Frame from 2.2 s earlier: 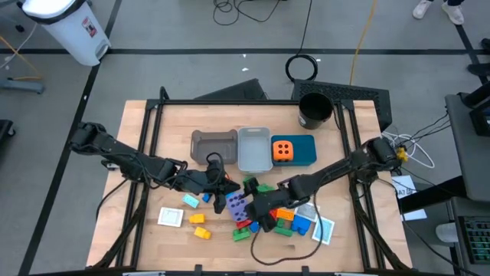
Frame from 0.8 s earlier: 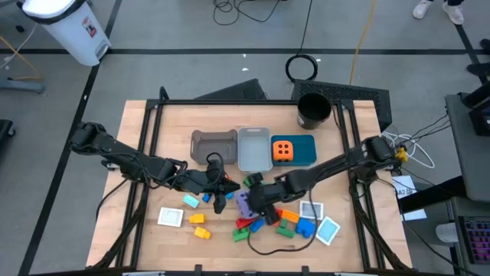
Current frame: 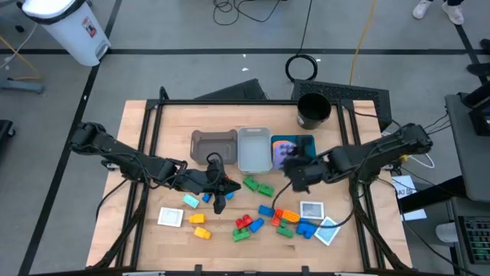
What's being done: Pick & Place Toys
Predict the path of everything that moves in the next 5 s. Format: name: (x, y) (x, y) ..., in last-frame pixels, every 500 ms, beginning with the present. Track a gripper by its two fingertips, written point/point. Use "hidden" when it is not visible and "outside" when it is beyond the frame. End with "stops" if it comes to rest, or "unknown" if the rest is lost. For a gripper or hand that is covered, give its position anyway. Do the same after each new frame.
purple die: (285, 156) (305, 140) (303, 146) (301, 149) stops
robot's right gripper: (287, 161)/(288, 152) (304, 144)/(306, 137) (301, 151)/(303, 143) (301, 154)/(302, 145) (300, 157)/(302, 143) (296, 160)/(299, 143) (304, 205)/(298, 187) (313, 243)/(298, 225) (329, 248)/(318, 232) (333, 241)/(323, 226) (325, 234)/(315, 220)

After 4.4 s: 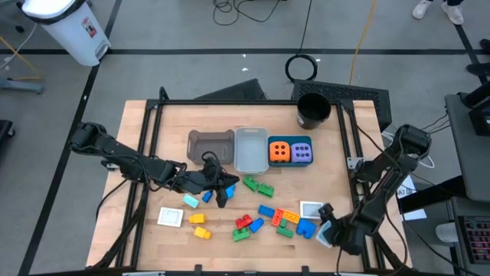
light blue card box: (328, 233) (327, 232) (327, 232) (330, 234) (332, 237) (336, 241) (336, 241) (336, 242) (332, 237) (327, 226) (326, 228)
robot's right gripper: (332, 241)/(322, 226) (323, 233)/(314, 218) (333, 237)/(322, 223) (334, 240)/(323, 226) (340, 244)/(330, 229) (343, 245)/(333, 230) (335, 242)/(325, 226) (343, 251)/(333, 235) (324, 232)/(318, 217) (335, 237)/(325, 221) (335, 232)/(326, 217)

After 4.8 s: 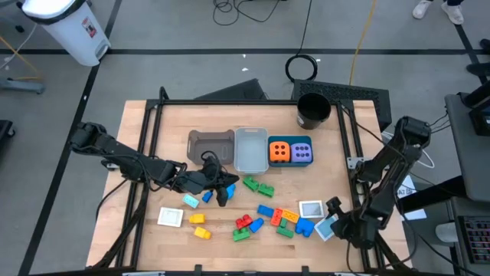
light blue card box: (327, 227) (325, 231) (323, 235) (322, 236) (322, 236) (324, 238) (316, 224) (290, 183) (283, 169) stops
robot's left gripper: (239, 177)/(240, 178) (239, 177)/(240, 178) (239, 177)/(240, 178) (239, 177)/(240, 178) (239, 177)/(240, 178) (239, 176)/(240, 178) (245, 173)/(245, 174) (250, 163)/(251, 164) (257, 163)/(257, 163) (260, 167)/(265, 174) (272, 167)/(278, 178)
robot's right gripper: (337, 235)/(327, 220) (333, 228)/(325, 214) (329, 244)/(322, 228) (327, 246)/(318, 227) (328, 245)/(319, 227) (330, 243)/(321, 228) (315, 233)/(309, 216) (287, 185)/(290, 170) (283, 174)/(286, 160) stops

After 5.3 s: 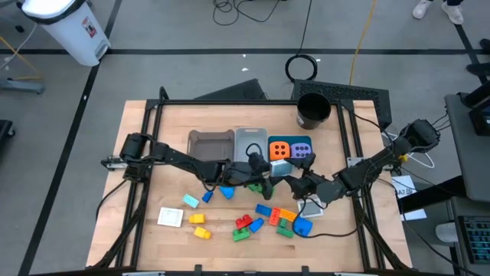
light blue card box: (281, 168) (273, 162) (264, 155) (255, 147) (252, 143) (256, 144) (254, 152) stops
robot's left gripper: (279, 167)/(285, 177) (277, 168)/(279, 171) (252, 148)/(253, 151) (250, 146)/(251, 149) (249, 143)/(250, 146) (247, 141)/(250, 148) (247, 139)/(254, 151) (261, 162)/(264, 177) stops
robot's right gripper: (280, 172)/(284, 159) (278, 179)/(282, 162) (277, 177)/(282, 160) (275, 179)/(279, 162) (275, 179)/(279, 162) (275, 179)/(279, 162) (275, 179)/(279, 162) (282, 203)/(282, 184) (308, 220)/(303, 201) (315, 216)/(312, 198) (315, 215)/(313, 199)

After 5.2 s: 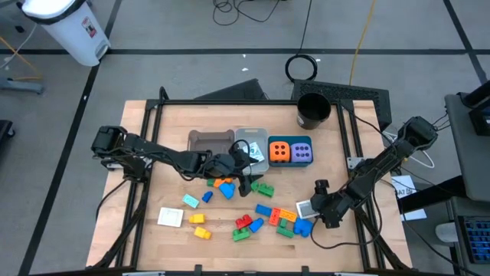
grey and white card box: (309, 209) (305, 203) (289, 178) (278, 167) (268, 155) (255, 144) (241, 140) (248, 148) (251, 156) stops
robot's left gripper: (259, 161)/(263, 175) (260, 161)/(265, 174) (271, 164)/(276, 176) (272, 166)/(276, 178) (272, 168)/(273, 170) (249, 145)/(250, 148) (241, 142)/(243, 144) (245, 141)/(247, 144) (248, 146)/(250, 149) (249, 145)/(254, 155) (252, 152)/(257, 162)
robot's right gripper: (315, 215)/(311, 200) (311, 214)/(307, 198) (290, 182)/(293, 167) (279, 174)/(283, 160) (278, 174)/(283, 159) (276, 177)/(282, 160) stops

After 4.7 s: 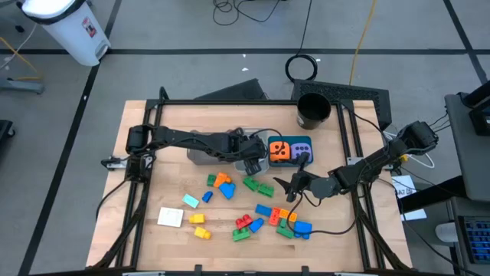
robot's left gripper: (251, 145)/(255, 154) (252, 153)/(256, 162) (228, 165)/(232, 176) (187, 216)/(191, 229) (171, 216)/(172, 229) (176, 210)/(177, 222) (175, 197)/(181, 214) (178, 200)/(180, 219) (170, 209)/(169, 228) (170, 205)/(169, 224) (167, 199)/(167, 218)

